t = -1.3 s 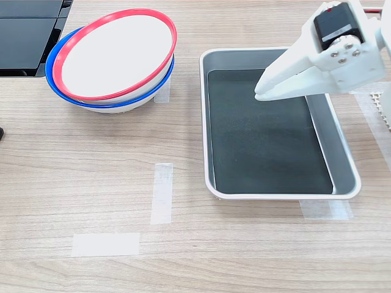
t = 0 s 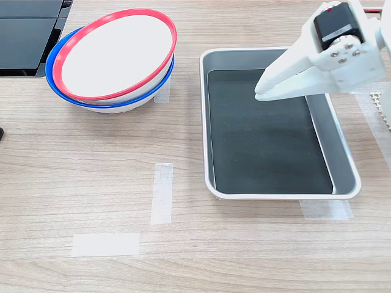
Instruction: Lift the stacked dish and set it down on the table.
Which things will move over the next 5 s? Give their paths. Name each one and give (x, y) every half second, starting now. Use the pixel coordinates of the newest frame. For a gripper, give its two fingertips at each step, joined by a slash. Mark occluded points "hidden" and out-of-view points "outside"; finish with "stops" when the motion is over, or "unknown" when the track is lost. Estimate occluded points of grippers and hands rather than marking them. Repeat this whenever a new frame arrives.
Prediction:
red-rimmed white bowl: (115, 57) (115, 57) (115, 57) (115, 57) (115, 57) (97, 50) (80, 32) (63, 104) (56, 167) (88, 187) (103, 183)
white robot gripper: (256, 91)/(256, 98) (236, 70)/(247, 80) (217, 49)/(239, 62) (185, 39)/(211, 53) (150, 31)/(179, 47) (149, 34)/(159, 48) (147, 15)/(153, 26) (136, 71)/(145, 80) (132, 120)/(143, 127) (154, 140)/(165, 144) (156, 140)/(175, 140)

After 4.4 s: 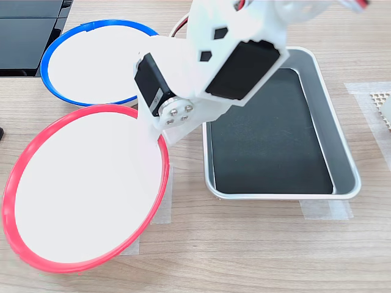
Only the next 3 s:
red-rimmed white bowl: (86, 188) (100, 184) (107, 182) stops
white robot gripper: (153, 140)/(163, 145) (156, 140)/(173, 141) (163, 116)/(185, 115) outside outside outside (255, 90)/(255, 96)

